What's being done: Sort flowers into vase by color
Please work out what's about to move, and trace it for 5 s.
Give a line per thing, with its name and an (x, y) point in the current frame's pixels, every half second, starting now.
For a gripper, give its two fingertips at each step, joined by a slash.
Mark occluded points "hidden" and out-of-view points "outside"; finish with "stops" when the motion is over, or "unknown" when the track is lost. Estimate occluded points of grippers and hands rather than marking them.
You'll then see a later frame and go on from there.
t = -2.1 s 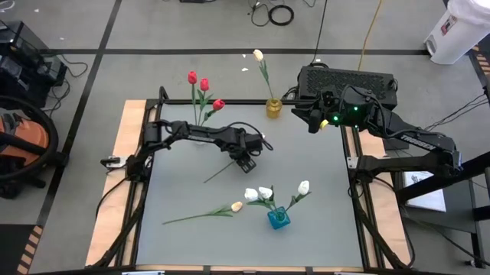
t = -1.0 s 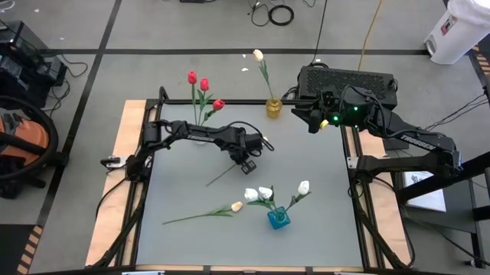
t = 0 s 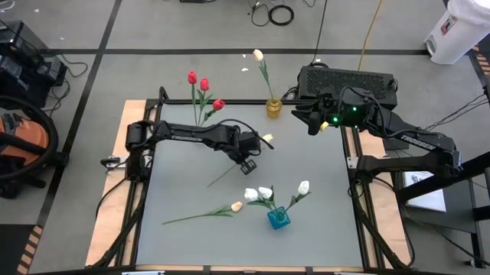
peach tulip with green stem: (243, 158) (244, 150) (245, 149) (257, 127) (267, 108) (273, 99) (275, 98) (276, 99) stops
robot's left gripper: (243, 158)/(243, 158) (244, 150)/(244, 150) (243, 152)/(243, 152) (252, 131)/(252, 131) (260, 113)/(260, 113) (266, 107)/(266, 107) (268, 105)/(268, 105) (269, 106)/(269, 106) stops
robot's right gripper: (291, 112)/(295, 108) (291, 109)/(294, 105) (291, 109)/(294, 104) (291, 104)/(294, 98) (292, 98)/(295, 93) (291, 103)/(291, 97) (280, 106)/(280, 100) (273, 105)/(273, 99) (271, 104)/(272, 98) stops

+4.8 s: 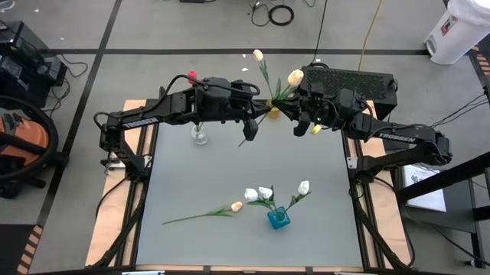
peach tulip with green stem: (276, 102) (276, 103) (286, 100) (301, 93) (296, 78) (285, 72) (280, 70) (282, 67) (280, 68) (278, 70) (276, 70)
robot's left gripper: (269, 109)/(269, 109) (269, 110)/(270, 112) (258, 109)/(261, 114) (236, 92)/(240, 98) (217, 78)/(221, 83) stops
robot's right gripper: (272, 100)/(272, 100) (272, 101)/(272, 101) (281, 100)/(281, 100) (297, 92)/(297, 92) (293, 74)/(293, 74) (283, 69)/(283, 69) (277, 65)/(277, 65) (281, 62)/(281, 62) (280, 65)/(280, 65) (276, 67)/(276, 67) (275, 67)/(275, 67)

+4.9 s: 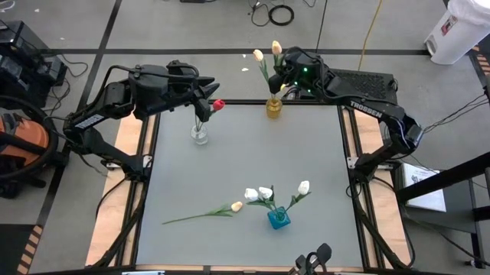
peach tulip with green stem: (276, 70) (276, 70) (275, 72) (275, 73) (275, 75) (275, 84) (273, 91) (269, 97) stops
robot's left gripper: (214, 80)/(219, 85) (214, 80)/(219, 85) (214, 80)/(219, 85) (214, 80)/(219, 85) (214, 80)/(219, 85) (214, 80)/(219, 85) (214, 80)/(219, 85) (214, 83)/(218, 88) (214, 92)/(217, 98) (206, 131)/(207, 137) (205, 167)/(206, 173)
robot's right gripper: (275, 67)/(275, 67) (274, 67)/(274, 67) (276, 68)/(276, 68) (276, 69)/(276, 69) (275, 70)/(276, 69) (274, 74)/(279, 70) (273, 83)/(281, 77) (272, 89)/(280, 83) (285, 88)/(293, 81) (295, 91)/(303, 84) (293, 96)/(301, 88)

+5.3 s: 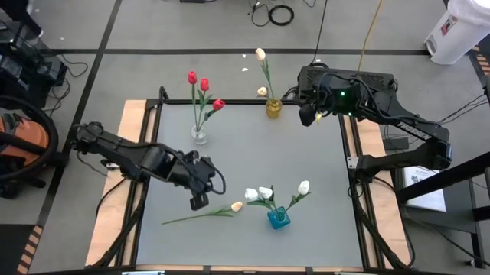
peach tulip with green stem: (209, 214) (209, 214) (209, 214) (209, 214) (209, 214) (209, 214) (209, 215) (209, 218) (211, 216) (211, 200) (217, 165)
robot's left gripper: (210, 180)/(212, 186) (211, 200)/(213, 209) (209, 206)/(212, 216) (213, 209)/(216, 219) (212, 208)/(216, 218) (213, 207)/(217, 217) (214, 212)/(216, 217) (214, 216)/(214, 216) (216, 213)/(217, 213) (217, 196)/(217, 196) (217, 164)/(217, 165)
robot's right gripper: (293, 100)/(300, 92) (294, 104)/(301, 96) (295, 106)/(302, 97) stops

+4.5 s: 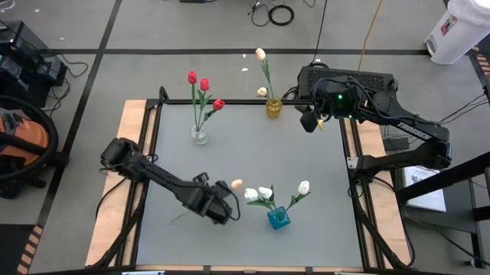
peach tulip with green stem: (211, 200) (217, 165) (223, 131) (229, 116) (236, 102) (245, 107) (250, 108) (254, 108) (255, 109) stops
robot's left gripper: (217, 196)/(217, 196) (217, 164)/(217, 165) (228, 130)/(228, 130) (238, 108)/(238, 109) (240, 101)/(240, 102) (249, 108)/(249, 108) (254, 107)/(254, 108) (259, 108)/(259, 109) (260, 111)/(260, 112) stops
robot's right gripper: (295, 107)/(302, 98) (296, 110)/(302, 100) (292, 111)/(298, 102) (280, 103)/(284, 93) (267, 101)/(268, 91) (259, 106)/(259, 95) (259, 106)/(259, 96) (258, 107)/(259, 97) (258, 108)/(259, 98) (258, 106)/(259, 98) (256, 111)/(256, 103)

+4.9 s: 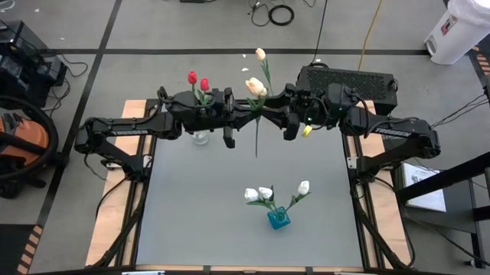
peach tulip with green stem: (256, 112) (257, 114) (257, 116) (257, 118) (257, 118) (258, 117) (260, 117) (268, 111) (283, 97) (298, 82) (291, 76)
robot's right gripper: (258, 109)/(258, 101) (249, 115)/(249, 108) (250, 114)/(251, 107) (250, 114)/(251, 107) (253, 110)/(253, 108) (256, 108)/(256, 108) (256, 107)/(256, 107) (265, 106)/(265, 106) (295, 86)/(295, 86) (295, 75)/(295, 75) (287, 61)/(287, 61)

